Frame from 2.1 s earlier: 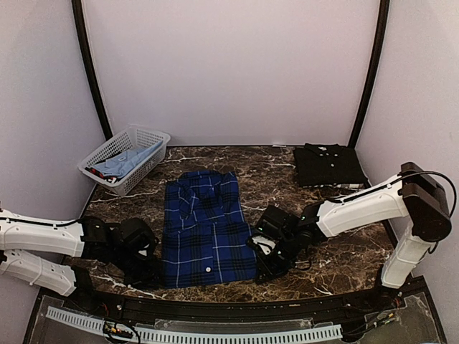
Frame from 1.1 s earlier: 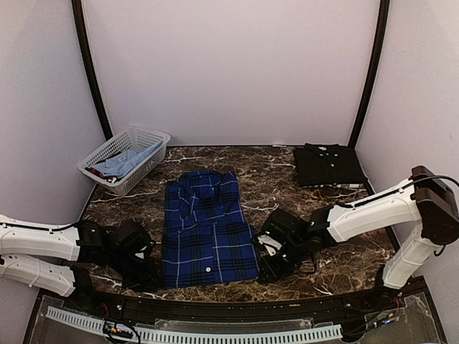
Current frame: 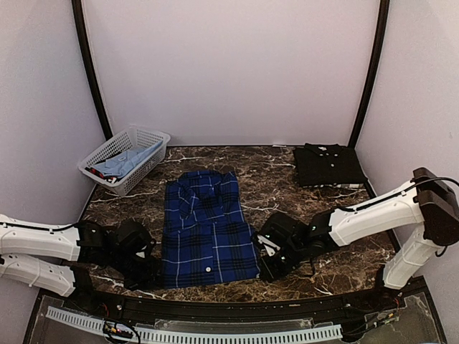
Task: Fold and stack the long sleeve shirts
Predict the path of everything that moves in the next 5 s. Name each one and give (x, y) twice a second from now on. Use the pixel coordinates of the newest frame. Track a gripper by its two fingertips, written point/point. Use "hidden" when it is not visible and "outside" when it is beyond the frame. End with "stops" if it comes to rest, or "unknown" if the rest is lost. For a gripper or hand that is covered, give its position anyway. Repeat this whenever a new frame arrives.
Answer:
blue plaid shirt: (207, 232) (207, 227) (207, 208) (206, 197) (220, 219) (233, 238) (230, 240) (228, 242) (228, 242) (228, 242) (227, 237)
left gripper: (163, 285)/(164, 282) (161, 267)/(162, 265) (167, 219)/(168, 216) (181, 192)/(183, 189) (190, 207)/(191, 204) (192, 216)/(193, 212) (187, 226)/(190, 217) (184, 236)/(189, 226) (184, 236)/(189, 226) (187, 232)/(190, 226) (189, 216)/(190, 213)
right gripper: (262, 279)/(259, 276) (259, 261)/(257, 258) (248, 202)/(247, 199) (235, 188)/(233, 184) (251, 202)/(250, 199) (261, 203)/(259, 199) (256, 228)/(252, 221) (258, 243)/(253, 235) (268, 233)/(263, 226) (261, 225)/(259, 221) (262, 212)/(261, 209)

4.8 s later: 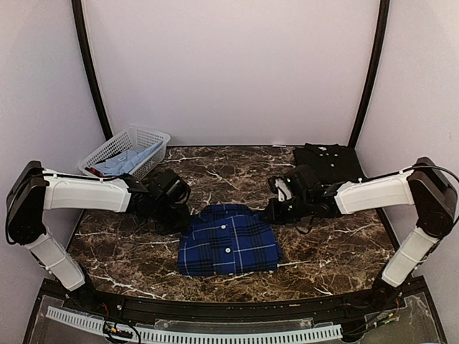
blue plaid shirt: (228, 242) (225, 227) (224, 212) (221, 209) stops
left gripper: (189, 226)/(191, 224) (188, 192)/(189, 190) (191, 187)/(193, 184) (187, 175)/(190, 170) (208, 193)/(213, 187) (216, 204)/(220, 199) (213, 203)/(217, 199) (197, 199)/(203, 193) (183, 208)/(190, 201) (176, 216)/(184, 209) (180, 217)/(186, 211)
right gripper: (262, 218)/(260, 215) (263, 199)/(262, 197) (259, 187)/(258, 184) (257, 179)/(252, 171) (241, 186)/(237, 180) (241, 189)/(238, 184) (248, 182)/(243, 178) (246, 206)/(242, 202) (251, 214)/(247, 208) (257, 213)/(253, 206) (260, 209)/(257, 204)

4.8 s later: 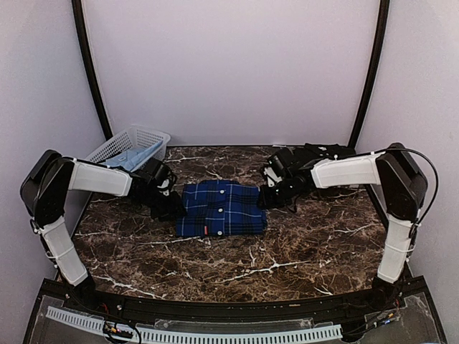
blue plaid shirt: (221, 209) (221, 208) (214, 210) (203, 208) (191, 200) (183, 185) (186, 182) (199, 194) (212, 206) stops
left gripper: (179, 219)/(186, 211) (182, 215)/(186, 210) (176, 208)/(178, 204) (168, 195)/(170, 191) (165, 177)/(166, 174) (176, 160)/(177, 156) (202, 165)/(204, 162) (235, 183)/(240, 179) (263, 199)/(270, 195) (208, 185)/(213, 180) (181, 200)/(188, 193)
right gripper: (260, 209)/(257, 203) (260, 210)/(257, 205) (256, 213)/(254, 208) (245, 210)/(244, 206) (230, 208)/(228, 204) (206, 210)/(205, 206) (195, 203)/(193, 199) (235, 173)/(230, 167) (272, 148)/(265, 141) (274, 195)/(267, 189) (254, 211)/(250, 205)

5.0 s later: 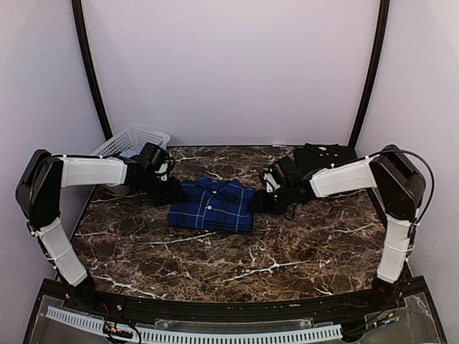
blue plaid shirt: (212, 206) (212, 206) (211, 206) (208, 215) (207, 224) (207, 224) (206, 225) (190, 233) (171, 242) (166, 243) (162, 243)
left gripper: (179, 201)/(186, 195) (182, 204)/(189, 198) (183, 204)/(187, 199) (176, 214)/(178, 211) (181, 220)/(184, 216) (201, 212)/(206, 208) (212, 220)/(215, 216) (196, 229)/(199, 226) (180, 235)/(183, 232) (196, 244)/(200, 241) (202, 260)/(207, 256)
right gripper: (252, 212)/(248, 206) (249, 212)/(245, 206) (246, 208)/(243, 203) (243, 210)/(242, 206) (242, 217)/(239, 213) (242, 225)/(239, 220) (251, 250)/(248, 244) (255, 222)/(249, 215) (270, 202)/(263, 195) (277, 200)/(270, 193) (276, 201)/(270, 194)

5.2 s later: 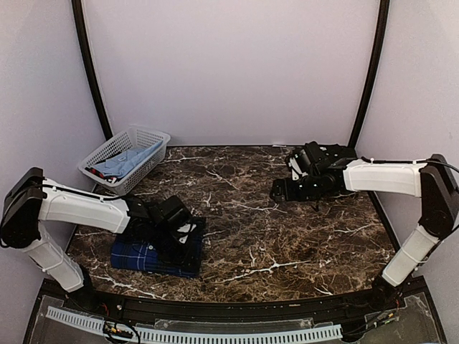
folded black shirt: (329, 166) (329, 166) (329, 166) (329, 166) (328, 166) (326, 167) (289, 183) (268, 193) stops
left gripper: (191, 267)/(196, 263) (206, 244)/(211, 239) (202, 214)/(209, 208) (201, 196)/(208, 189) (202, 196)/(209, 190) (203, 197)/(210, 191) (200, 207)/(208, 201) (195, 210)/(202, 204) (187, 207)/(194, 201) (154, 204)/(161, 198) (149, 205)/(156, 199)
right gripper: (276, 202)/(270, 196) (280, 201)/(275, 194) (290, 190)/(285, 182) (297, 183)/(291, 176) (298, 185)/(294, 179) (299, 187)/(296, 183) (265, 203)/(262, 201) (239, 207)/(235, 203) (228, 198)/(221, 192) (203, 234)/(198, 227) (200, 244)/(196, 237)

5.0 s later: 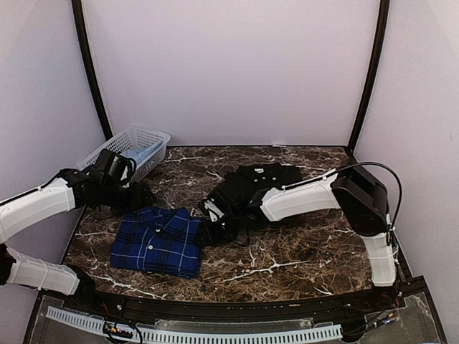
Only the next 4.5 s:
blue plaid shirt: (158, 243) (162, 241) (177, 232) (177, 232) (177, 232) (177, 232) (176, 229) (187, 218) (220, 201) (253, 184)
left gripper: (149, 205)/(156, 199) (148, 206)/(155, 200) (145, 217)/(152, 210) (136, 241)/(143, 231) (137, 246)/(143, 236) (143, 246)/(146, 239) (146, 239)/(148, 235) (158, 226)/(160, 222) (189, 206)/(191, 202) (221, 187)/(222, 183)
right gripper: (199, 245)/(196, 237) (204, 237)/(202, 233) (210, 215)/(208, 211) (207, 219)/(203, 214) (207, 221)/(204, 215) (204, 224)/(200, 218) (199, 219)/(197, 215) (210, 209)/(208, 206) (246, 194)/(245, 191) (283, 179)/(282, 176)

